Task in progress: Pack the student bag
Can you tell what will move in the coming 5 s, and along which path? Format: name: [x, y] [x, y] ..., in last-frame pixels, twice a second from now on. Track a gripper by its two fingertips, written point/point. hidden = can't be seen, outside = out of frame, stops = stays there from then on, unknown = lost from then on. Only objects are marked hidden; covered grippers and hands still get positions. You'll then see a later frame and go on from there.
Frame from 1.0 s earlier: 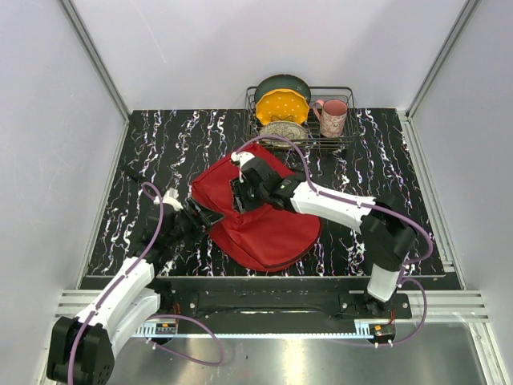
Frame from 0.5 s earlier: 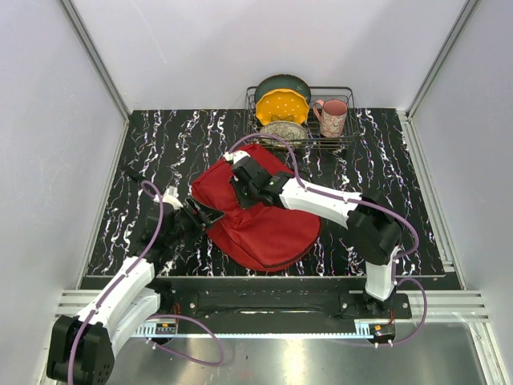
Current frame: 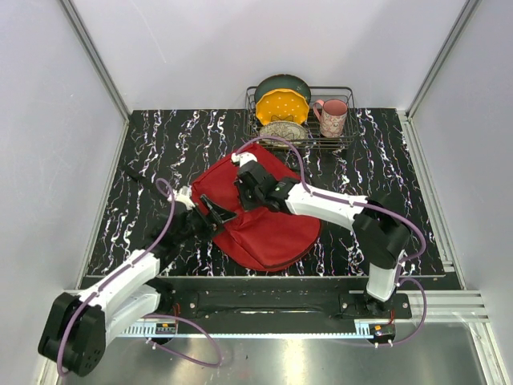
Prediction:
red backpack: [256, 209] [257, 208] [257, 208] [254, 208] [252, 211] [262, 212] [265, 212] stops
robot's left gripper: [225, 227]/[236, 214] [233, 220]/[233, 220] [231, 220]/[231, 220] [227, 225]/[227, 225] [219, 227]/[219, 227] [226, 216]/[226, 216] [213, 207]/[232, 201] [202, 233]/[223, 225] [222, 239]/[240, 230] [215, 220]/[238, 215] [172, 221]/[198, 211]
robot's right gripper: [243, 202]/[243, 202] [245, 205]/[245, 205] [250, 199]/[250, 199] [271, 182]/[271, 182] [283, 178]/[283, 178] [300, 183]/[300, 183] [304, 183]/[327, 187] [308, 217]/[329, 226] [300, 239]/[305, 243] [300, 222]/[315, 231] [331, 206]/[355, 218]

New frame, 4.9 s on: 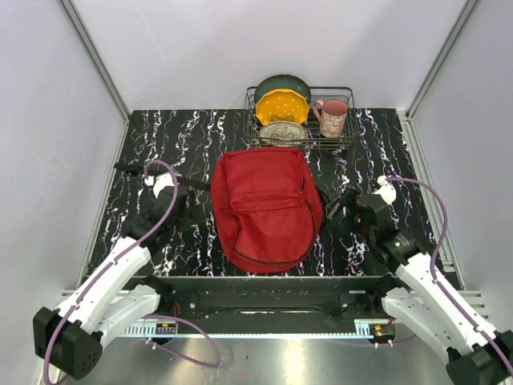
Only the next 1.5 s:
robot's left gripper: [175, 222]/[201, 213] [160, 219]/[187, 207] [157, 220]/[185, 208] [157, 216]/[185, 204]
robot's right gripper: [329, 207]/[352, 219] [356, 191]/[378, 207] [368, 183]/[392, 196] [366, 178]/[391, 187]

